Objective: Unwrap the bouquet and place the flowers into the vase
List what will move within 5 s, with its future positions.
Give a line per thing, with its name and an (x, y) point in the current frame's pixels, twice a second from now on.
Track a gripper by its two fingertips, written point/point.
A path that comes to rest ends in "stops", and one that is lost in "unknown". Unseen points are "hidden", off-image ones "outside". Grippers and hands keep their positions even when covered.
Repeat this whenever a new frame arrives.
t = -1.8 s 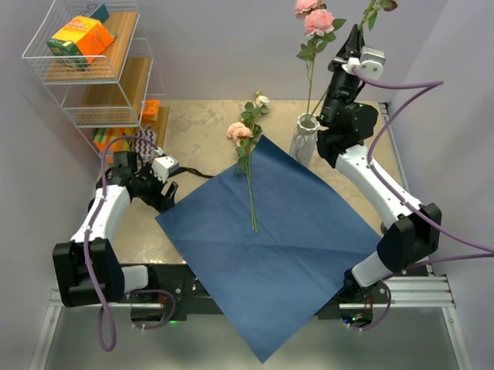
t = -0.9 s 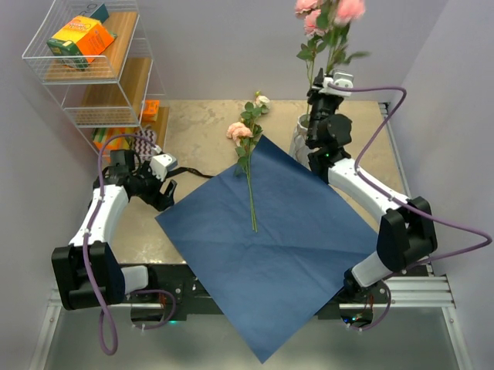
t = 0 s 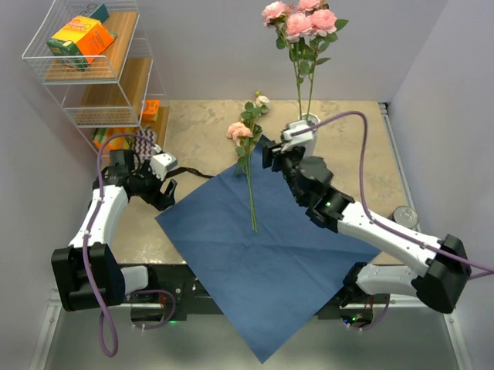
peach rose stem: (245, 165) (245, 165) (245, 165) (239, 166) (232, 168) (214, 181) (213, 178) (212, 175) (238, 146) (317, 65) (342, 40)
robot's right gripper: (262, 141)/(280, 136) (241, 174)/(246, 171) (246, 179)/(251, 178) (246, 175)/(247, 174) (233, 176)/(233, 176) (218, 192)/(221, 190) (213, 186)/(219, 183) (218, 186)/(218, 185) (210, 142)/(210, 142) (316, 18)/(316, 18) (342, 32)/(343, 32)

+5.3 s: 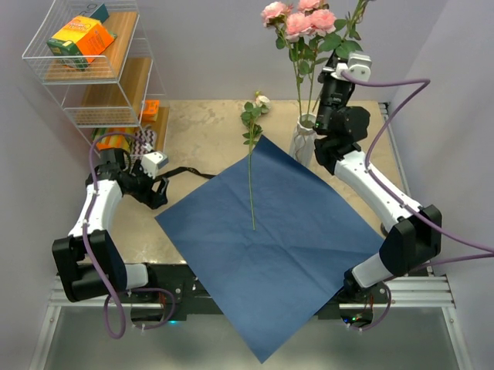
peach rose stem: (340, 45) (335, 54) (330, 76) (325, 98) stops
cream rose stem: (253, 150) (253, 150) (253, 150) (253, 150) (253, 150) (253, 150) (253, 150) (246, 150) (240, 158) (240, 163) (236, 159)
robot's right gripper: (342, 39)/(342, 39) (330, 58)/(330, 58) (314, 72)/(324, 73) (293, 101)/(320, 101) (248, 141)/(272, 135) (231, 152)/(249, 146) (238, 153)/(254, 150) (238, 153)/(245, 152) (241, 159)/(241, 159) (234, 169)/(242, 167) (233, 159)/(236, 158)

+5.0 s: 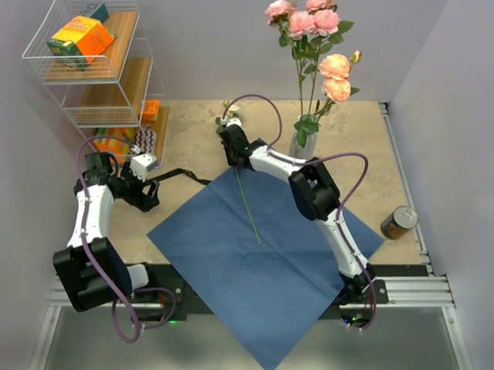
cream rose stem: (236, 159) (229, 144) (272, 82) (315, 27) (324, 29) (323, 32) (320, 43) (321, 67) (324, 94) (320, 104) (307, 107)
robot's right gripper: (234, 158)/(236, 158) (227, 141)/(227, 141) (245, 46)/(245, 46) (313, 13)/(313, 13) (333, 9)/(333, 9) (323, 17)/(323, 17) (322, 32)/(323, 32) (307, 45)/(340, 48) (302, 65)/(339, 68) (300, 104)/(335, 106) (322, 143)/(357, 143)

